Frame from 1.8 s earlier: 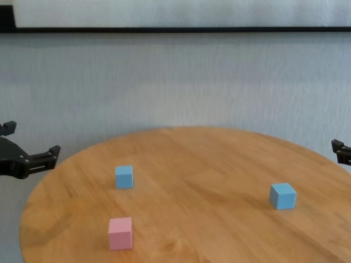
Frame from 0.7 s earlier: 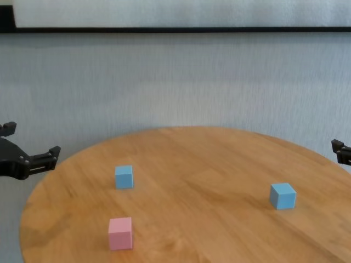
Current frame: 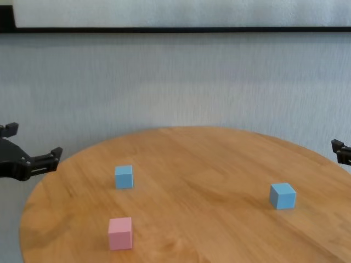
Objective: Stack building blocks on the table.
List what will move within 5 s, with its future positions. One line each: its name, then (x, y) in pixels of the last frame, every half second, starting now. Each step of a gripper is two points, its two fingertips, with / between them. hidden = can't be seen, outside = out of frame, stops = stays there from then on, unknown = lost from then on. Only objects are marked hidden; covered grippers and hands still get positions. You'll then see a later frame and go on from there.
robot's left gripper: (18, 126)/(58, 148) (45, 139)/(81, 165) (66, 153)/(97, 183) (79, 163)/(107, 194) (90, 170)/(118, 200) (102, 178)/(130, 206) (106, 188)/(134, 215) (110, 198)/(137, 225) (113, 207)/(140, 233) stops

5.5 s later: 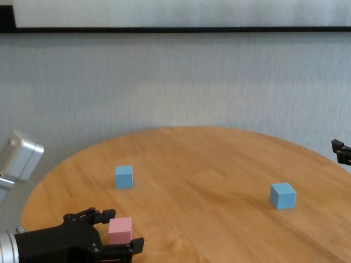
pink cube: (121, 233) (121, 233) (121, 233) (124, 237) (122, 232) (135, 204) (159, 191) (188, 196) (199, 207) (201, 212) (201, 215)
robot's left gripper: (114, 210)/(140, 235) (114, 212)/(140, 237) (119, 216)/(141, 237) (125, 220)/(139, 235) (126, 214)/(137, 225) (138, 192)/(148, 203) (163, 178)/(173, 188) (188, 181)/(198, 192) (202, 192)/(212, 203) (203, 199)/(214, 210) (199, 197)/(215, 212)

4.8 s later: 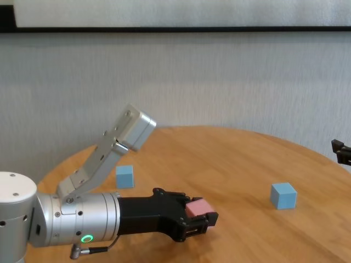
robot's left gripper: (202, 199)/(215, 212) (191, 186)/(211, 206) (154, 159)/(180, 183) (117, 162)/(143, 187) (108, 171)/(134, 196) (110, 170)/(136, 196) stops
robot's right gripper: (330, 146)/outside (330, 146)/outside (330, 146)/outside (329, 146)/outside (325, 147)/outside (310, 159)/(350, 147) (292, 179)/(332, 166) (280, 184)/(320, 173) (272, 182)/(312, 174) (263, 187)/(303, 178) (258, 193)/(297, 185)

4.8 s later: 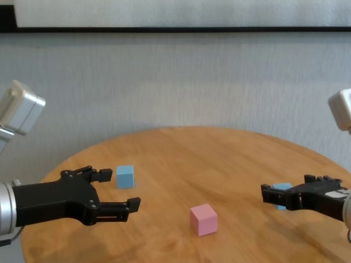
blue cube: (283, 196) (283, 196) (283, 196) (283, 196) (283, 196) (282, 195) (273, 183) (258, 180) (241, 192) (230, 199) (221, 199)
robot's right gripper: (260, 190)/(299, 182) (256, 196)/(295, 188) (254, 197)/(292, 189) (253, 198)/(292, 189) (257, 197)/(289, 190) (265, 194)/(285, 190) (262, 185)/(277, 181) (243, 181)/(257, 176) (226, 192)/(240, 186) (214, 201)/(229, 194) (205, 202)/(220, 195)

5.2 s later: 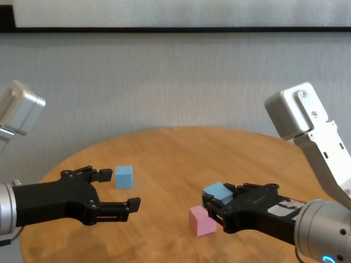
blue cube: (218, 198) (212, 199) (208, 200) (206, 202) stops
robot's right gripper: (202, 202)/(217, 195) (197, 202)/(211, 195) (193, 202)/(208, 195) (191, 204)/(206, 197) (190, 205)/(205, 198) (191, 205)/(205, 198) (187, 207)/(209, 196) (188, 186)/(223, 172) (224, 151)/(264, 141) (259, 149)/(298, 141) (264, 150)/(303, 143)

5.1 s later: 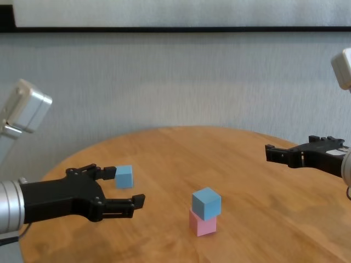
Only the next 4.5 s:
robot's left gripper: (115, 168)/(141, 192) (115, 161)/(142, 182) (108, 153)/(136, 169) (103, 157)/(132, 170) (97, 163)/(127, 173) (93, 162)/(122, 170) (99, 163)/(128, 171) (109, 165)/(138, 174) (113, 166)/(141, 175) (113, 167)/(141, 176)

